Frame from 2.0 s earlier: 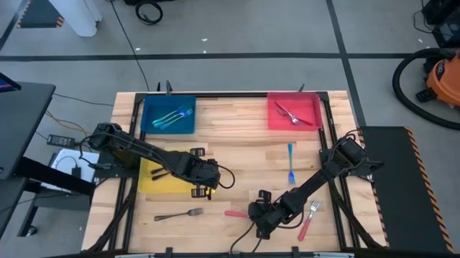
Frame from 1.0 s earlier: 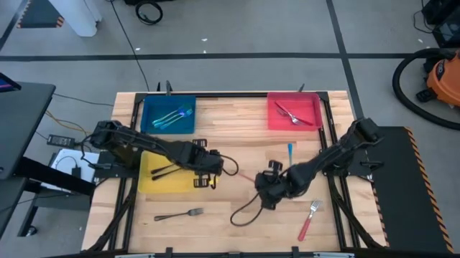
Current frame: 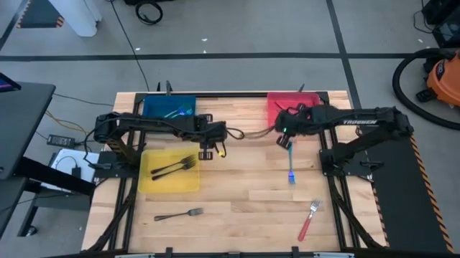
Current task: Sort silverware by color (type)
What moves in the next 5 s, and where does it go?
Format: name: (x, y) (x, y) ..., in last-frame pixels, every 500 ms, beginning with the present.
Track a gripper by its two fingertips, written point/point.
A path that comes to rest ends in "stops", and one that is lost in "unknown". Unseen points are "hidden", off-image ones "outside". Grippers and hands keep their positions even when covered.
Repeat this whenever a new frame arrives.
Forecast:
robot's left gripper: (212, 136)/(212, 141) (210, 125)/(210, 130) (209, 116)/(209, 121) (205, 112)/(206, 117) (200, 113)/(201, 118) (202, 113)/(202, 118) (209, 118)/(209, 123) (213, 136)/(212, 141) (200, 156)/(199, 162) (191, 177)/(190, 182) (185, 208)/(185, 214)
robot's right gripper: (285, 127)/(285, 127) (295, 113)/(295, 113) (299, 109)/(299, 109) (296, 113)/(296, 113) (297, 111)/(298, 109) (296, 109)/(298, 106) (293, 113)/(295, 110) (291, 133)/(294, 130) (288, 142)/(290, 138) (284, 144)/(286, 141) (279, 149)/(282, 146)

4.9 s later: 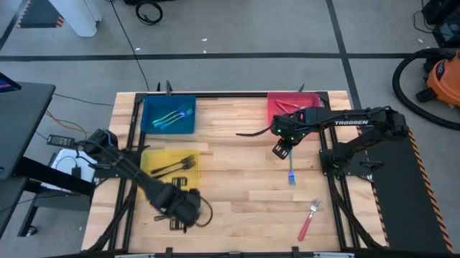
black fork: (179, 214) (179, 214) (179, 214) (179, 214) (178, 213) (179, 213) (182, 214) hidden (167, 169) (170, 166) (172, 162)
robot's left gripper: (185, 201)/(185, 208) (182, 214)/(182, 220) (179, 212)/(180, 217) (180, 213)/(180, 218) (179, 212)/(180, 217) (181, 216)/(181, 216) (181, 214)/(181, 214) (180, 183)/(180, 183) (171, 168)/(171, 168) (173, 165)/(173, 165) (171, 161)/(172, 162)
robot's right gripper: (281, 148)/(284, 144) (274, 157)/(277, 153) (271, 163)/(273, 160) (268, 166)/(270, 162) (268, 166)/(270, 162) (268, 166)/(270, 162) (268, 165)/(270, 161) (269, 170)/(271, 166) stops

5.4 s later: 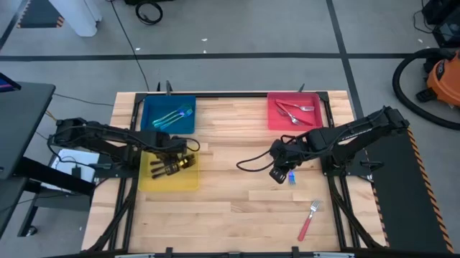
iridescent blue fork: (291, 164) (291, 164) (291, 164) (291, 164) (291, 166) (290, 164) (273, 153) (255, 142) (237, 130) (236, 117) (237, 115)
robot's left gripper: (172, 156)/(174, 160) (186, 150)/(187, 155) (189, 149)/(190, 154) (189, 149)/(190, 154) (190, 149)/(190, 154) (190, 149)/(190, 154) (193, 148)/(194, 153) (208, 144)/(209, 148) (220, 135)/(221, 140) (227, 122)/(229, 126) (232, 113)/(234, 117)
robot's right gripper: (274, 171)/(276, 167) (286, 167)/(290, 165) (296, 171)/(301, 168) (291, 165)/(297, 163) (290, 166)/(296, 164) (292, 165)/(293, 165) (287, 162)/(288, 162) (266, 150)/(266, 150) (242, 136)/(242, 135) (239, 119)/(239, 118) (241, 117)/(241, 116)

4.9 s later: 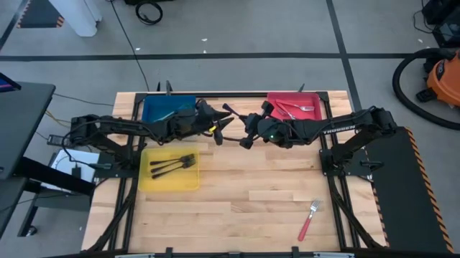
iridescent blue fork: (237, 115) (237, 115) (236, 113) (231, 111) (221, 107) (210, 104) (195, 105) (171, 110) (170, 114) stops
robot's left gripper: (232, 114)/(234, 118) (232, 110)/(235, 114) (231, 104)/(233, 108) (232, 106)/(232, 106) (232, 107)/(232, 107) (228, 102)/(228, 102) (204, 97)/(204, 97) (180, 107)/(180, 107) (171, 110)/(171, 110) (171, 108)/(171, 109) (171, 109)/(173, 112)

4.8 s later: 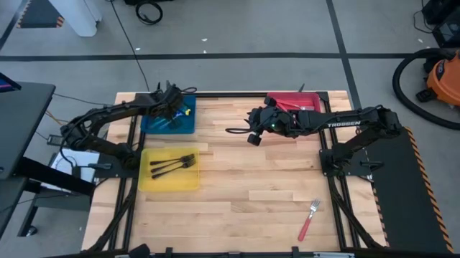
robot's left gripper: (171, 109)/(172, 111) (173, 110)/(175, 113) (191, 120)/(193, 124) (203, 137)/(204, 142) (205, 146)/(205, 151) (206, 149)/(206, 154) stops
robot's right gripper: (245, 120)/(248, 114) (251, 126)/(253, 120) (268, 148)/(272, 142) (276, 179)/(282, 174) (292, 198)/(299, 196) (303, 215)/(311, 213) (301, 222)/(309, 221) (304, 224)/(312, 222) stops

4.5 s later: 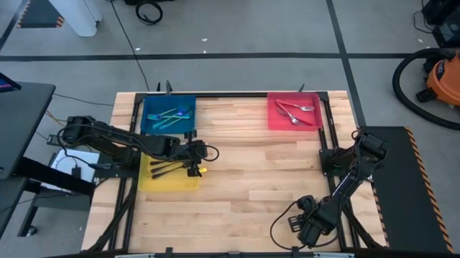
pink-handled fork: hidden hidden hidden hidden hidden (296, 127) (297, 109) (296, 112) stops
robot's left gripper: (206, 150)/(206, 155) (206, 150)/(206, 155) (206, 150)/(206, 155) (207, 149)/(207, 155) (208, 149)/(209, 154) (206, 134)/(207, 139) (201, 119)/(203, 123) (201, 126)/(203, 130) (202, 128)/(203, 132) (201, 126)/(203, 130) (188, 124)/(190, 128)
robot's right gripper: (306, 224)/(314, 222) (305, 223)/(313, 222) (306, 219)/(308, 218) (302, 207)/(304, 206) (289, 174)/(291, 173) (291, 128)/(293, 126) (292, 107)/(294, 106) (291, 114)/(292, 112) (290, 116)/(292, 113) (286, 117)/(289, 114) (271, 106)/(273, 102)

